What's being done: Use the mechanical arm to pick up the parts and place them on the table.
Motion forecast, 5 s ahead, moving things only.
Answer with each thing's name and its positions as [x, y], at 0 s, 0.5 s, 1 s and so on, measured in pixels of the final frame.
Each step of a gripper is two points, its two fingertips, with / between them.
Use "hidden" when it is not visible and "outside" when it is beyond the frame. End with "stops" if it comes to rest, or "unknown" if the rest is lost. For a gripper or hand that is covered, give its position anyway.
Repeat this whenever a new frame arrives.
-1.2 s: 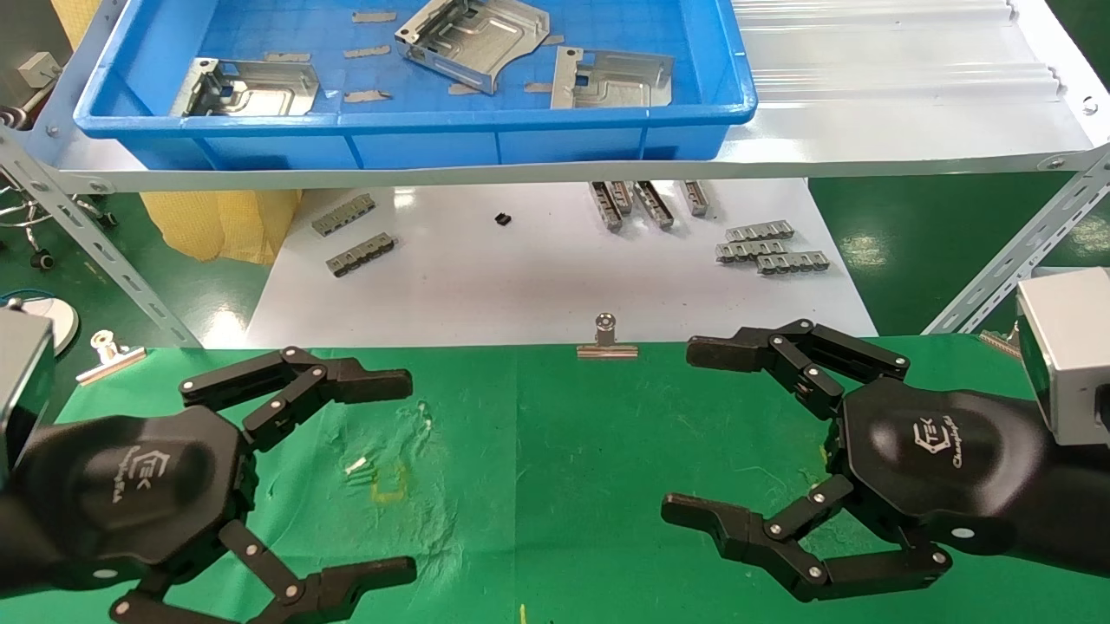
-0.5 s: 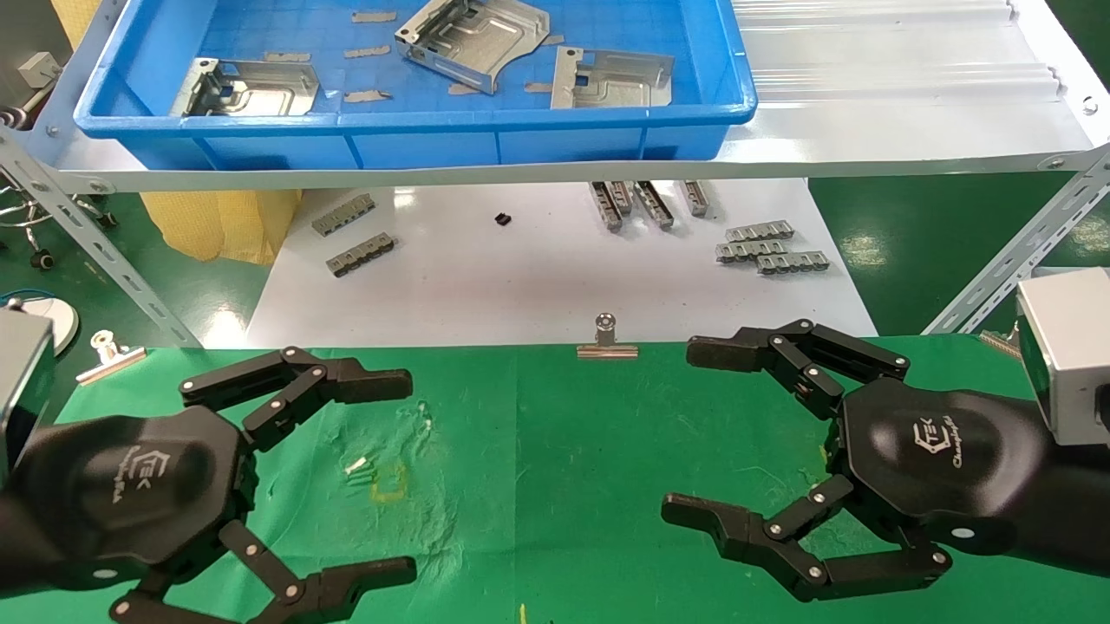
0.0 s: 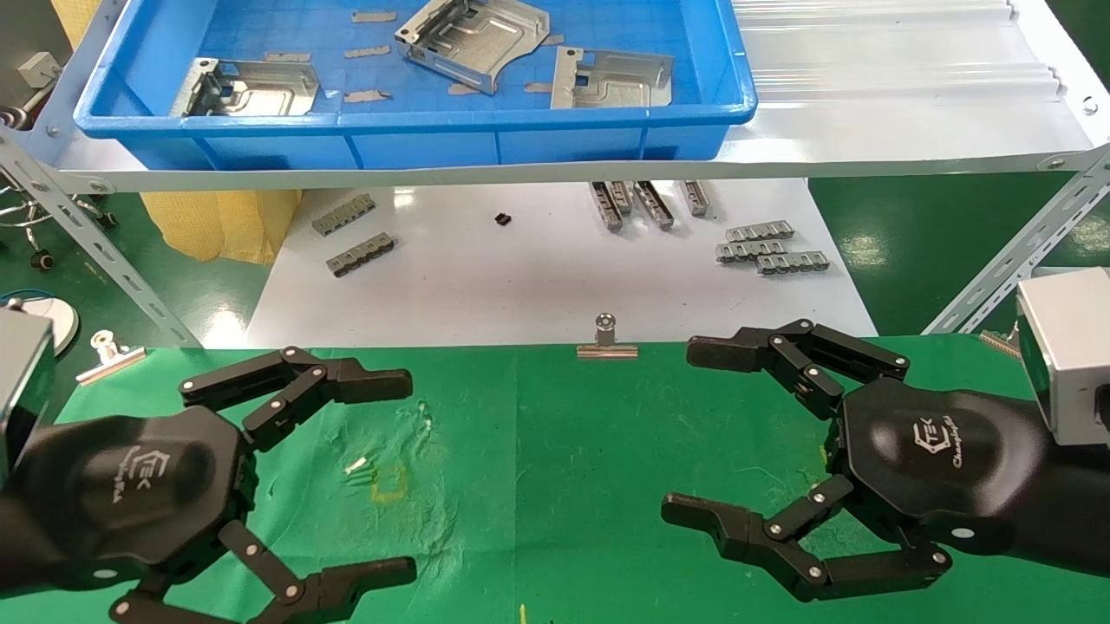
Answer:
stamped metal plate with curved cutout: [474, 36] [474, 36] [474, 36] [474, 36] [474, 36] [474, 36] [474, 36] [474, 36] [474, 36] [484, 41] [475, 8]
robot's left gripper: [406, 544]/[403, 395] [406, 544]/[403, 395] [406, 544]/[403, 395] [406, 544]/[403, 395] [413, 497]/[405, 353] [460, 151]/[420, 53] outside [458, 15]/outside [460, 37]/[414, 8] [451, 11]/outside outside
robot's right gripper: [674, 501]/[689, 341] [671, 495]/[685, 344] [657, 466]/[668, 361] [649, 428]/[653, 389] [649, 412]/[650, 403] [649, 412]/[649, 404] [649, 412]/[649, 404] [649, 412]/[650, 403] [648, 428]/[653, 389] [656, 465]/[668, 361] [670, 494]/[684, 345]

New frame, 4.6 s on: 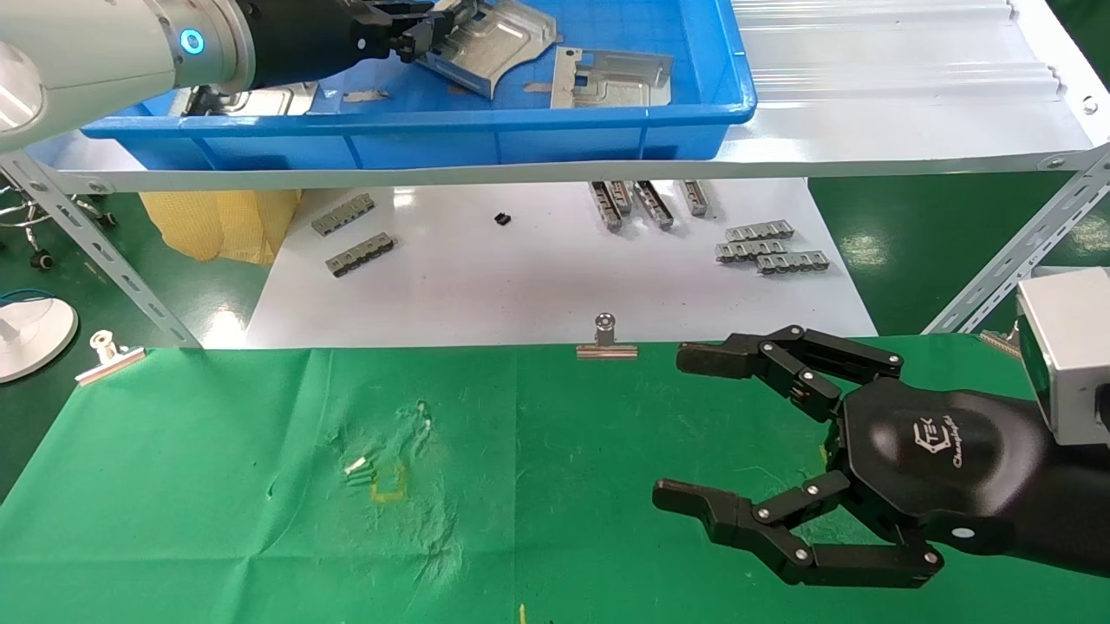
stamped metal plate with curved cutout: [486, 42] [472, 0] [437, 141] [402, 281] [376, 421] [374, 473] stops
robot's left gripper: [448, 4]/outside outside [445, 22]/[438, 9] [379, 205]/[376, 191] [371, 380]/[370, 367] [373, 427]/[374, 415] [386, 408]/[386, 388] [393, 410]/[387, 362] [399, 421]/[389, 347] [413, 424]/[399, 338] [416, 438]/[401, 340]
robot's right gripper: [660, 473]/[672, 356] [672, 497]/[686, 343] stops

